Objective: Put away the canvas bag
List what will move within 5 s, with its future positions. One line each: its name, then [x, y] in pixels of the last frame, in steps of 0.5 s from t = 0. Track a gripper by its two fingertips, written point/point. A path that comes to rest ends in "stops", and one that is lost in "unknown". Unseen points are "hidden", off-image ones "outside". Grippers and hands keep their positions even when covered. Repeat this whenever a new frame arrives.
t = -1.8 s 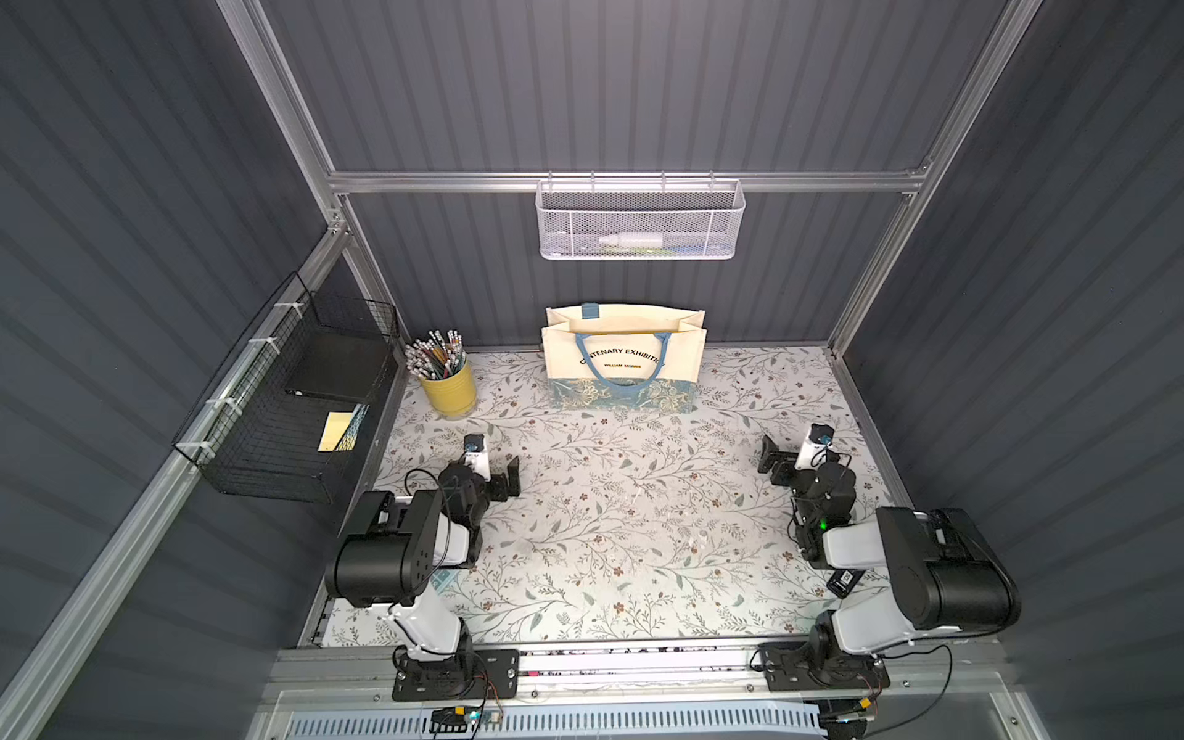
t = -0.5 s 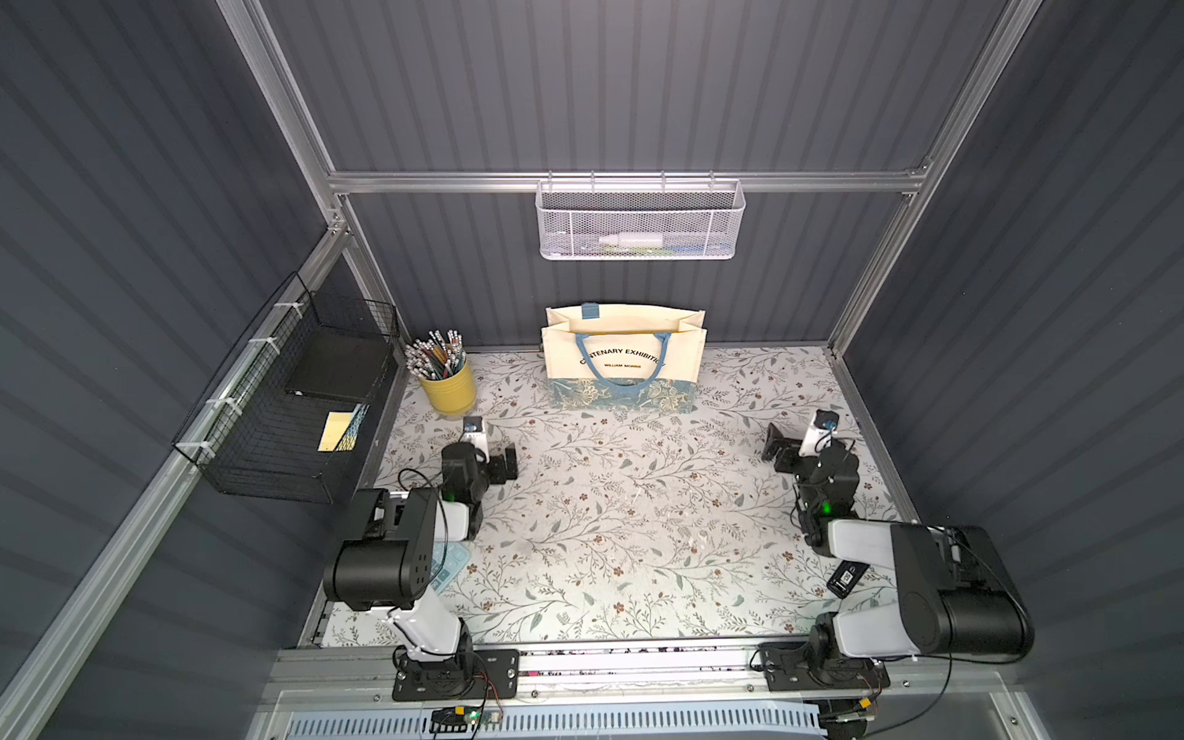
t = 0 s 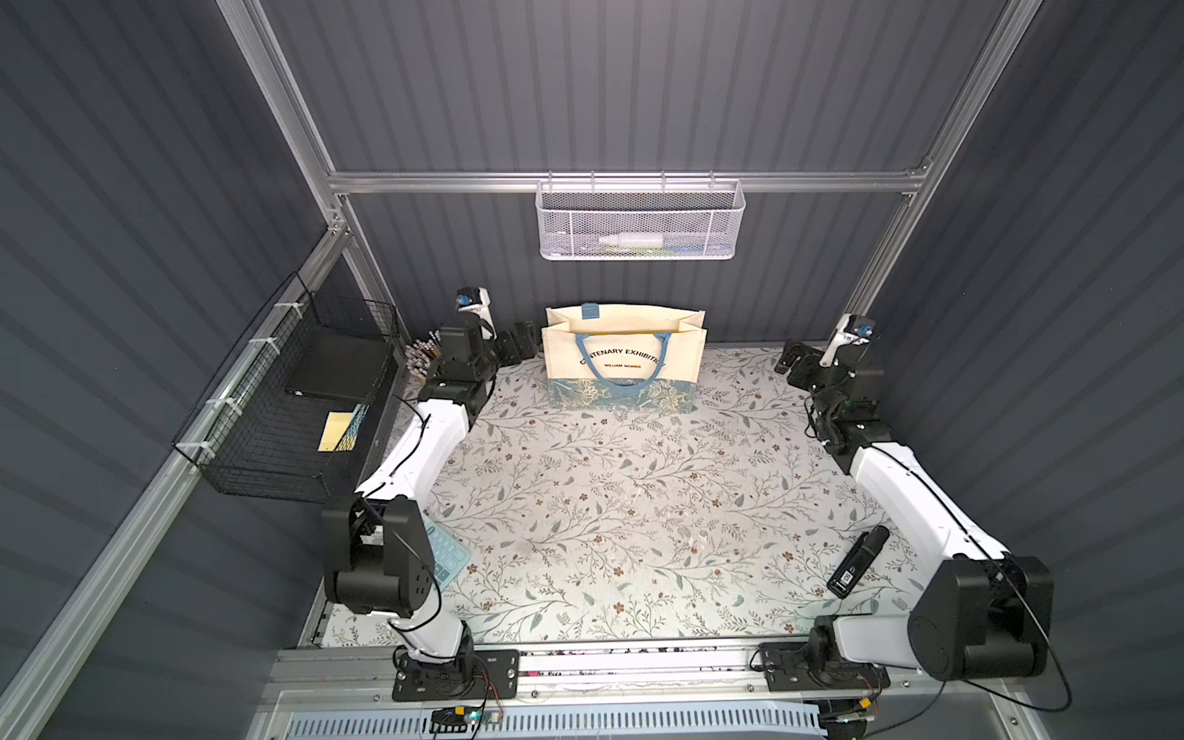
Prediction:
robot's left gripper: [492, 335]/[534, 326] [537, 332]/[571, 320] [538, 331]/[568, 320] [544, 324]/[569, 316] [548, 324]/[571, 318] [521, 328]/[545, 320] [524, 350]/[546, 343] [524, 356]/[545, 352] [528, 361]/[550, 361] [533, 352]/[553, 356] [546, 337]/[550, 339]
robot's right gripper: [788, 341]/[833, 357] [751, 324]/[790, 337] [728, 316]/[755, 325] [714, 323]/[742, 331] [707, 331]/[735, 337] [690, 346]/[708, 348] [691, 338]/[704, 338] [695, 345]/[697, 344] stops

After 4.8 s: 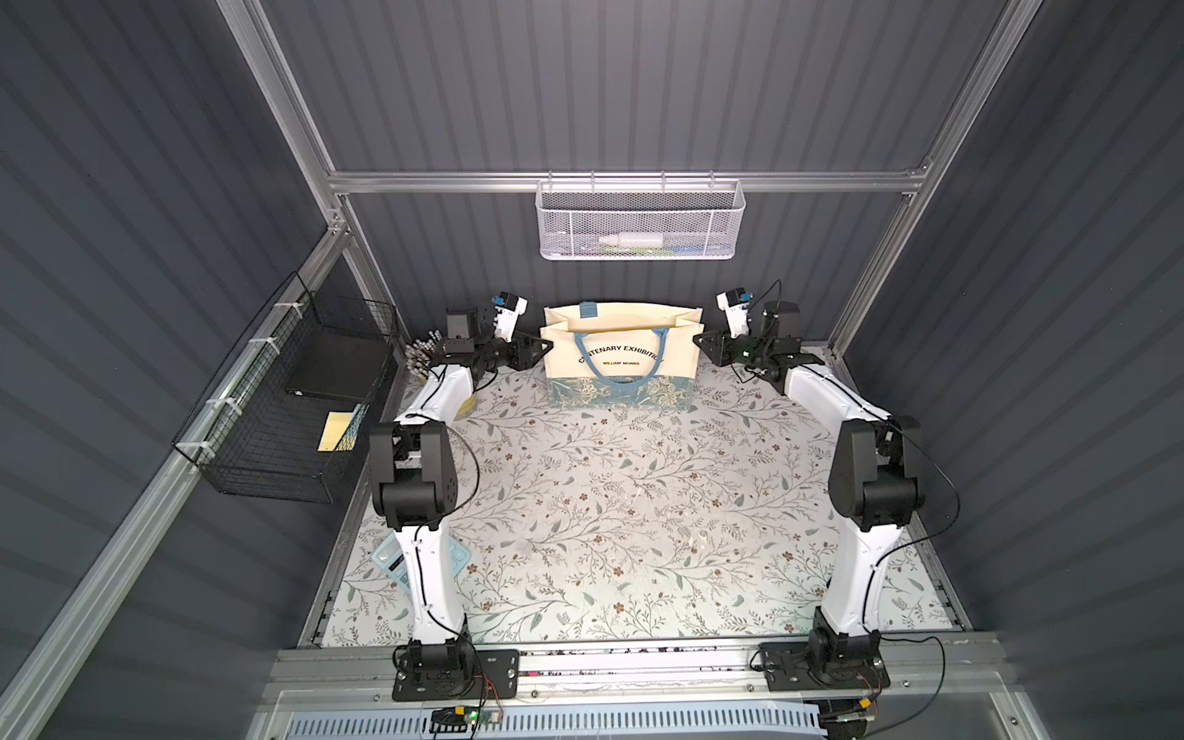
cream canvas tote bag with blue handles: [622, 355] [622, 363] [622, 370] [623, 404] [628, 463] [627, 489] [625, 505] stops
robot's left gripper: [540, 339]/[553, 344] [549, 338]/[550, 339] [548, 348]/[549, 349] [551, 369]/[552, 369] [546, 444]/[547, 444] [544, 461]/[545, 462] [540, 473]/[548, 473] [543, 478]/[552, 479] [535, 448]/[550, 451] [544, 439]/[561, 442] [525, 413]/[546, 414]
robot's right gripper: [692, 339]/[696, 338] [693, 339]/[693, 339] [693, 350]/[694, 350] [699, 392]/[700, 392] [718, 447]/[718, 447] [721, 461]/[722, 461] [716, 480]/[720, 480] [714, 476]/[737, 474] [726, 432]/[754, 432] [710, 423]/[739, 422] [656, 412]/[676, 404]

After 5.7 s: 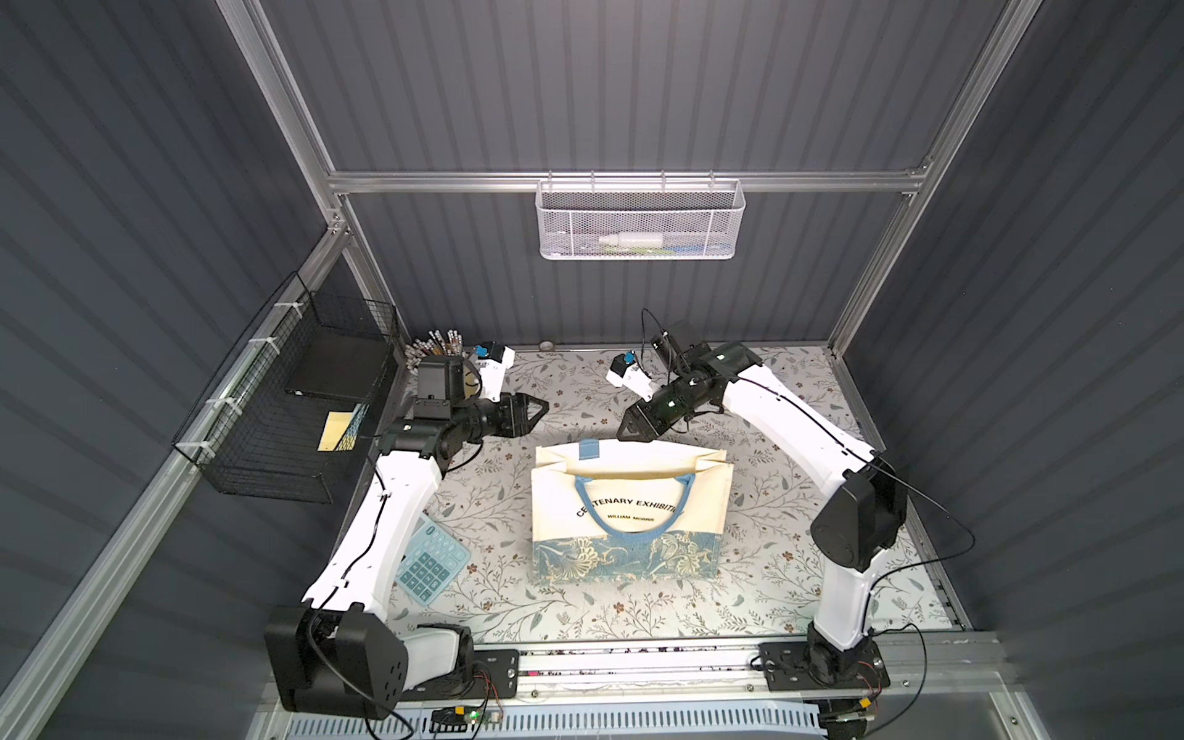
cream canvas tote bag with blue handles: [629, 509] [629, 512] [629, 512] [629, 514] [641, 480] [653, 452] [651, 462] [648, 472] stops
robot's left gripper: [529, 406]/[549, 407] [530, 407]/[550, 408] [531, 409]/[551, 410] [533, 410]/[552, 411] [532, 404]/[553, 406] [541, 403]/[561, 408] [554, 412]/[570, 429] [568, 410]/[575, 437] [561, 396]/[565, 426] [568, 384]/[567, 418] [578, 386]/[576, 419]
robot's right gripper: [618, 439]/[628, 431] [622, 446]/[633, 437] [618, 445]/[626, 437] [625, 455]/[625, 454] [644, 424]/[645, 424] [646, 424]/[646, 423] [645, 426]/[646, 426] [641, 445]/[642, 445] stops

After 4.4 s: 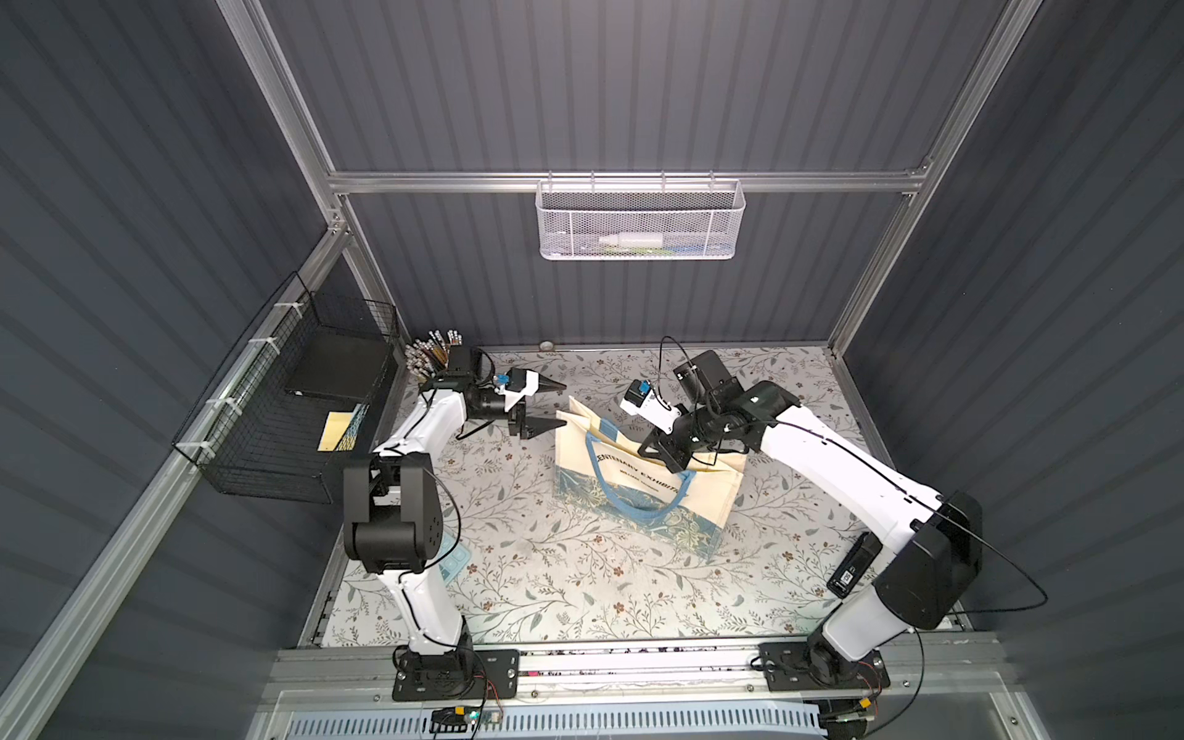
cream canvas tote bag with blue handles: [648, 477] [646, 478] [644, 479] [646, 484] [650, 491] [650, 495] [649, 496] [655, 497] [662, 499] stops
robot's left gripper: [566, 388]/[567, 422] [578, 386]/[576, 419] [579, 409]/[577, 431] [591, 426]/[590, 441] [594, 447]/[593, 450] [595, 452]/[594, 455] [595, 452]/[594, 455] [597, 454]/[596, 457] [609, 457]/[609, 461] [610, 452]/[609, 455] [612, 442]/[608, 460]
robot's right gripper: [640, 453]/[640, 453] [636, 450]/[636, 450] [637, 448]/[638, 447] [638, 447]/[639, 446] [644, 441]/[653, 430] [619, 443]/[638, 412] [624, 449]/[626, 445] [620, 454]/[628, 440] [601, 455]/[611, 437] [608, 455]/[614, 444] [616, 447]/[618, 445]

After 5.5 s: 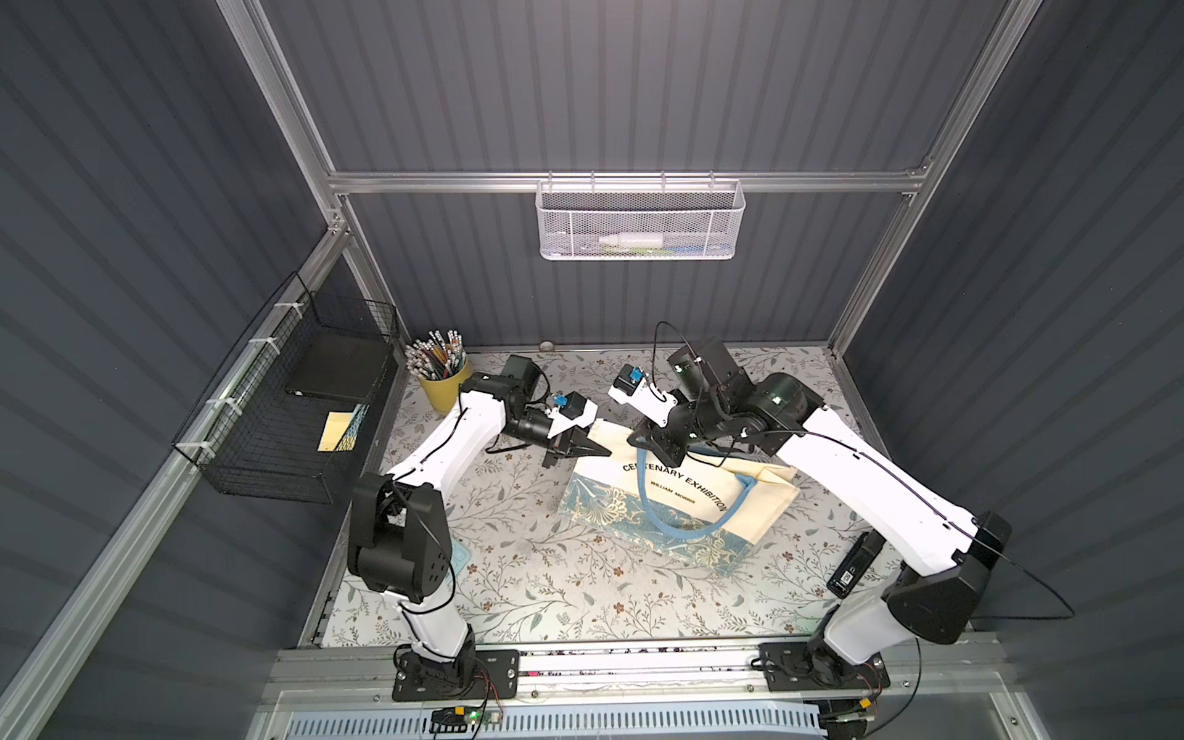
cream canvas tote bag with blue handles: [679, 494] [687, 480] [699, 459] [705, 453] [709, 440] [710, 439] [710, 441] [709, 445] [709, 455] [709, 469] [711, 483]
robot's left gripper: [611, 452]/[611, 453] [612, 451]/[609, 461] [611, 458]/[607, 470] [608, 468]/[604, 482] [610, 467]/[610, 481] [615, 470]/[614, 482] [619, 469]/[616, 487] [620, 468]/[620, 471] [625, 459]/[625, 461] [624, 429]/[628, 464] [627, 390]/[640, 425]
robot's right gripper: [630, 440]/[632, 437] [646, 416]/[648, 413] [665, 400]/[667, 398] [671, 393]/[674, 391] [669, 376]/[671, 374] [672, 378]/[674, 376] [671, 382]/[673, 380] [671, 386]/[673, 383] [664, 402]/[666, 400] [666, 406]/[667, 404] [661, 424]/[663, 421]

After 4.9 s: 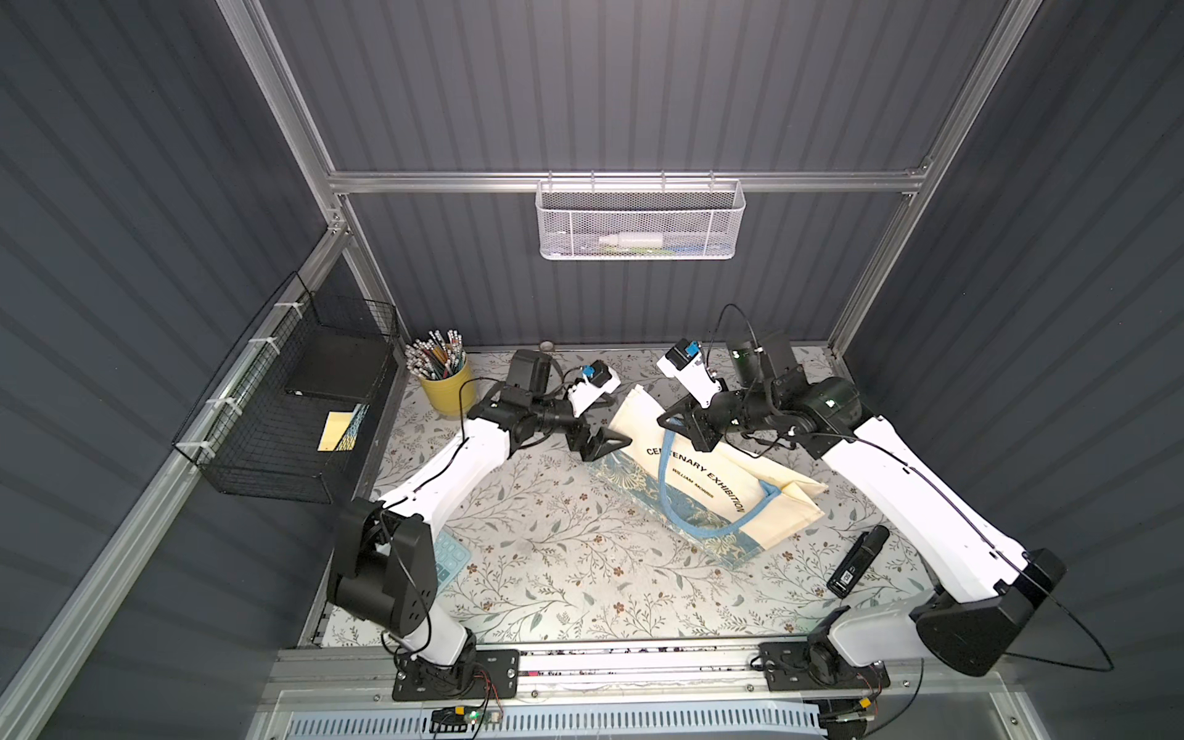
cream canvas tote bag with blue handles: [709, 481] [718, 488] [713, 496] [718, 504] [711, 511] [697, 507] [695, 509] [690, 507] [681, 502] [666, 504] [651, 507]
robot's left gripper: [615, 404]/[631, 441] [626, 394]/[643, 417] [585, 398]/[619, 413] [591, 373]/[622, 400] [622, 395]/[633, 423] [623, 428]/[630, 449] [627, 439]/[628, 442] [625, 436]/[626, 438] [617, 431]/[618, 433] [602, 421]/[603, 423] [599, 418]/[600, 421]
robot's right gripper: [659, 421]/[661, 419] [666, 428]/[668, 426] [664, 431]/[666, 429] [664, 443]/[666, 441] [654, 459]/[655, 457] [644, 450]/[645, 447] [642, 446]/[644, 444] [638, 445]/[653, 426] [659, 465]/[672, 448] [682, 496]/[696, 481] [693, 496]/[695, 495]

